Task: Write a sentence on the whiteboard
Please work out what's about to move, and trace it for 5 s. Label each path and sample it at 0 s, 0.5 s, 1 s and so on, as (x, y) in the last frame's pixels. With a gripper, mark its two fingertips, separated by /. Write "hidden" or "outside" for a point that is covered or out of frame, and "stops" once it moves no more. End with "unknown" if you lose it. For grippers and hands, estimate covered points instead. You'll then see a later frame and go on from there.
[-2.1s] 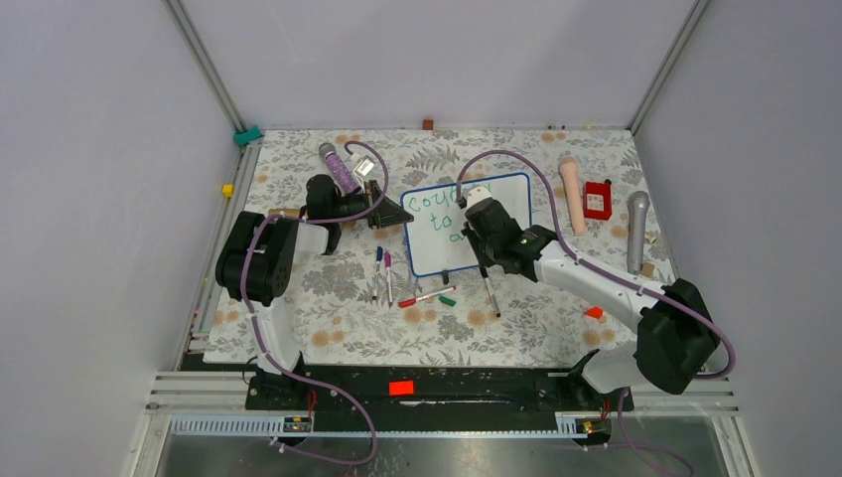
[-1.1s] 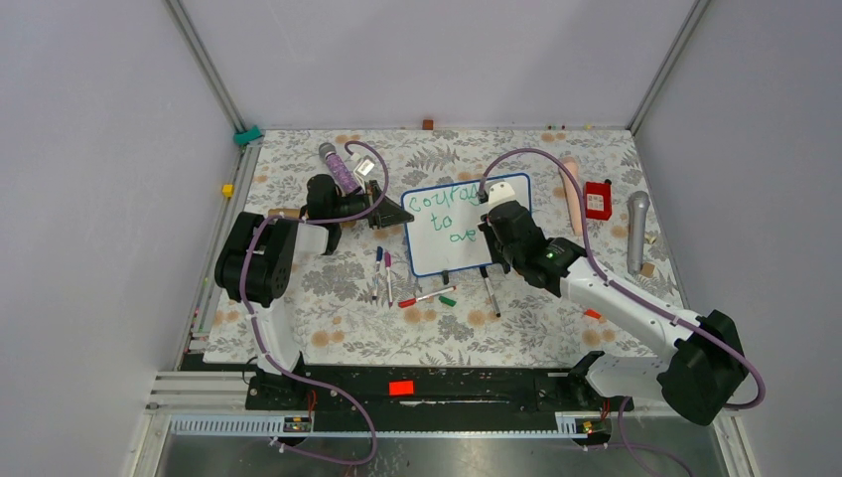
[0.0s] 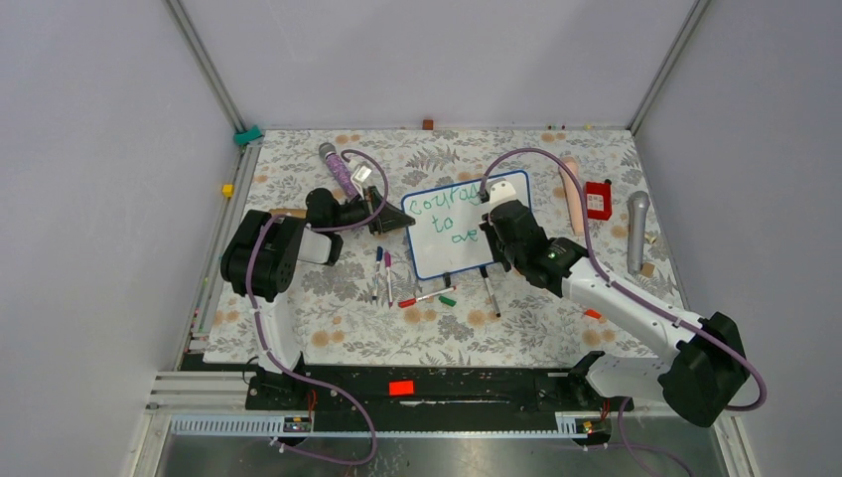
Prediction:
green marker: (487, 229) (487, 229) (489, 229) (490, 229) (492, 229) (497, 227) (500, 225) stops
robot's right gripper: (494, 238)/(498, 237) (496, 238)/(499, 236) (499, 238)/(502, 237) (499, 238)/(502, 237) (501, 240)/(504, 239) (506, 237)/(509, 236) (508, 237)/(512, 236) (508, 237)/(511, 236) (507, 238)/(510, 237) (514, 235)/(517, 234) (507, 240)/(510, 239)

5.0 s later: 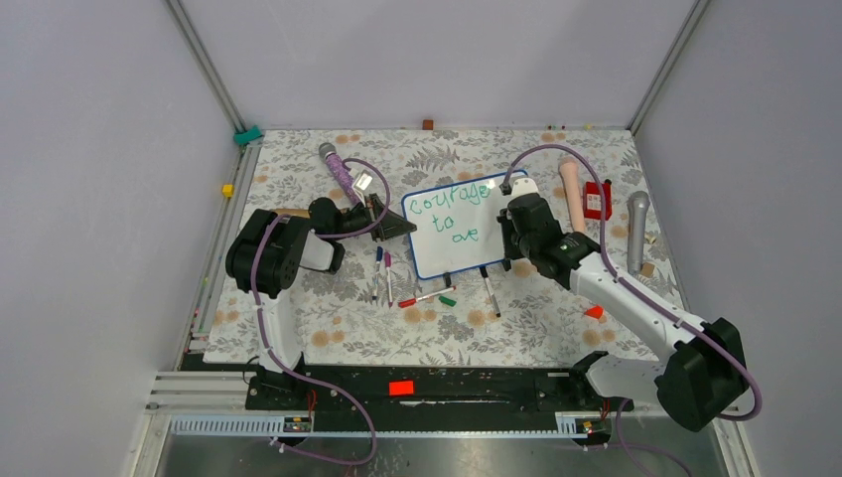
robot's right gripper: (506, 240)/(509, 239) (493, 241)/(496, 240) (489, 238)/(492, 237) (488, 239)/(491, 238) (489, 243)/(492, 242) (489, 244)/(493, 243) (489, 242)/(492, 241) (489, 237)/(493, 237) stops

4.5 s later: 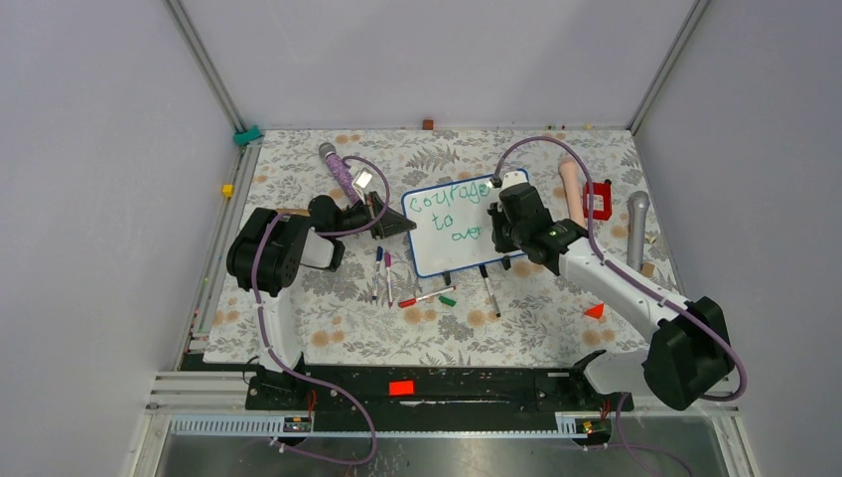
green marker: (493, 215) (492, 212) (490, 211) (490, 214) (496, 211) (498, 209) (497, 207) (497, 209) (497, 203) (496, 204) (506, 201)

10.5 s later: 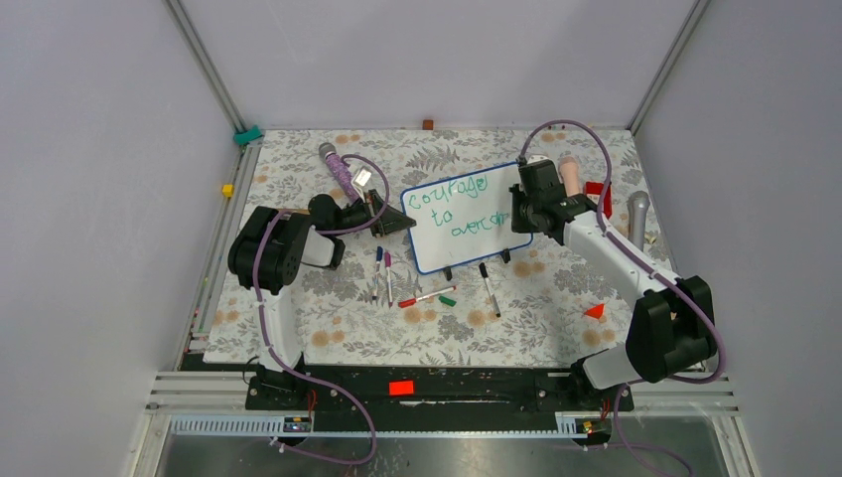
green marker: (514, 192) (517, 192) (519, 192) (522, 190) (525, 185) (525, 182) (524, 184) (526, 187) (528, 188) (533, 189) (538, 193)
robot's right gripper: (515, 223)/(518, 223) (516, 226)/(520, 226) (522, 221)/(526, 221) (520, 221)/(524, 221) (526, 217)/(530, 217) (523, 213)/(527, 213) (521, 217)/(524, 217) (523, 223)/(526, 223) (529, 221)/(532, 221) (534, 209)/(538, 209) (530, 221)/(533, 221)

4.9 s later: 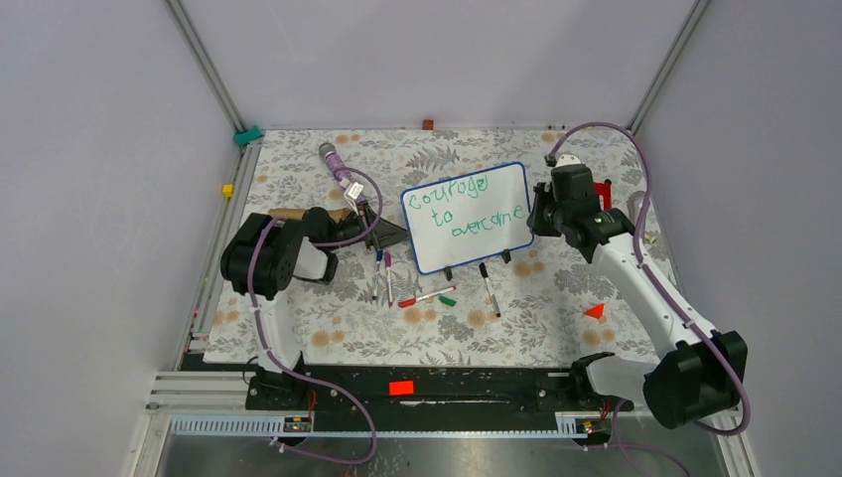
green marker: (538, 192) (541, 199) (512, 200) (509, 216) (518, 226) (526, 237) (536, 244) (545, 251) hidden hidden hidden
robot's left gripper: (407, 230)/(410, 233) (366, 227)/(381, 228) (314, 259)/(347, 250) (278, 291)/(309, 267) (315, 309)/(336, 281) (356, 306)/(381, 284) (419, 281)/(444, 297) (428, 299)/(437, 321) (454, 290)/(458, 308) (452, 305)/(453, 306) (450, 245)/(451, 245)
robot's right gripper: (530, 221)/(533, 221) (526, 222)/(529, 222) (499, 220)/(503, 219) (505, 218)/(508, 218) (512, 223)/(515, 223) (522, 238)/(526, 238) (532, 246)/(535, 245) (540, 250)/(544, 250) (545, 249)/(548, 249) (550, 251)/(554, 251) (542, 245)/(545, 245)

